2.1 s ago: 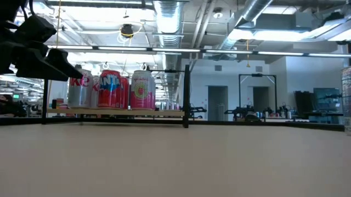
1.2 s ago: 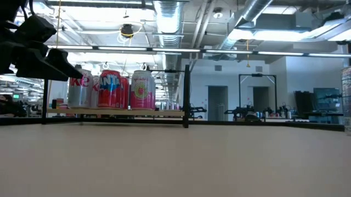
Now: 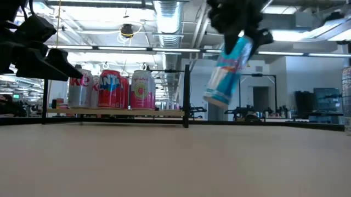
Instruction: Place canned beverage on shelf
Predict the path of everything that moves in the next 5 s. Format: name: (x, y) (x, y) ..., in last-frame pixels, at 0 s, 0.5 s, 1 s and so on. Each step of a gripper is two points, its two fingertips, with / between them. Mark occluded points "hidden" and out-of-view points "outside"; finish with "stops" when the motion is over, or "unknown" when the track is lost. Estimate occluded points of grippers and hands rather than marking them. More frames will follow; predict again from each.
blue and silver Red Bull can: (228, 71) (225, 87) (229, 103) (228, 103) (227, 103) (226, 103) (226, 103) (226, 103) (226, 103) (228, 103) (220, 74)
robot's right gripper: (228, 54)/(242, 65) (223, 77)/(233, 83) (223, 94)/(233, 97) (205, 75)/(218, 79) (214, 46)/(228, 46) (217, 56)/(234, 61) (213, 72)/(231, 74) (212, 86)/(231, 84) (211, 83)/(232, 84) (219, 84)/(236, 85) (217, 59)/(228, 60)

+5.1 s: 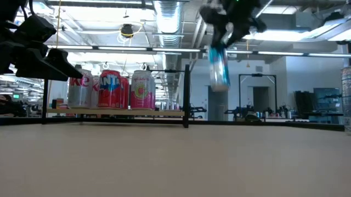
blue and silver Red Bull can: (218, 67) (199, 67) (241, 119) (246, 119) (246, 119) (246, 119) (245, 113) (245, 102) (245, 92) (260, 53) (324, 1)
robot's right gripper: (212, 47)/(223, 48) (195, 4)/(203, 6) outside (250, 42)/(252, 42) (258, 43)/(261, 43) (227, 87)/(234, 87) (241, 113)/(245, 110) (246, 125)/(247, 122) (248, 114)/(250, 112) (258, 59)/(266, 64) outside

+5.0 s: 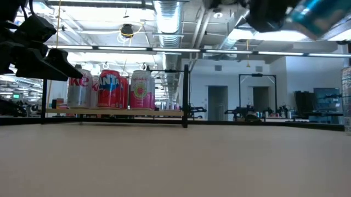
blue and silver Red Bull can: (324, 1) (328, 48) (322, 61) (320, 75) (339, 107) (350, 125) (350, 125) (350, 124) (350, 124) (344, 123) (336, 122)
robot's right gripper: outside outside (340, 46)/outside (341, 64)/outside (338, 64)/outside (310, 61)/(323, 73) outside outside outside outside (329, 108)/(339, 105)

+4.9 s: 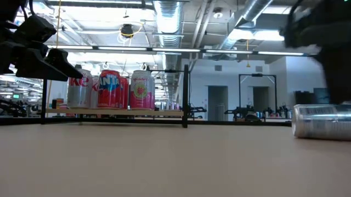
blue and silver Red Bull can: (337, 122) (333, 122) (330, 122) (328, 122) (325, 122) (324, 122) (334, 122) (319, 122) (309, 121) (312, 119) (314, 117)
robot's right gripper: (337, 105)/(347, 101) (308, 109)/(318, 107) (342, 101)/outside outside (327, 98)/(328, 90) (318, 105)/(315, 99) outside/(344, 116) (334, 124)/(324, 120) (305, 127)/(301, 124) (344, 135)/(332, 127) (331, 137)/(323, 126)

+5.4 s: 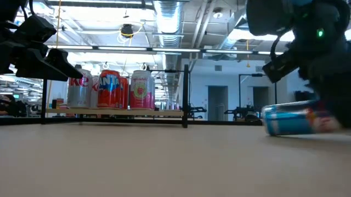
blue and silver Red Bull can: (315, 115) (317, 25) (327, 12) (293, 70) (301, 80) (295, 85) (300, 84) (287, 86) (282, 86) stops
robot's right gripper: outside/(343, 122) outside outside (293, 39)/(329, 47) (306, 49)/(340, 61) (302, 44)/(345, 58) (274, 31)/(313, 49) (232, 18)/(260, 40) (243, 3)/(251, 21) outside outside

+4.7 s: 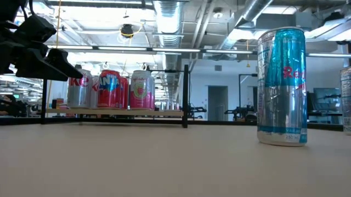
blue and silver Red Bull can: (282, 86) (282, 86) (282, 86) (282, 86) (282, 86) (282, 86) (282, 86) (281, 86) (253, 72) (212, 48) (184, 32)
robot's right gripper: outside outside outside/(283, 0) outside/(257, 26) (279, 20)/(259, 37) (285, 29)/(264, 45) (288, 34)/(267, 50) (289, 37)/(270, 52) (272, 27)/(259, 43) outside/(201, 10) outside/(182, 9)

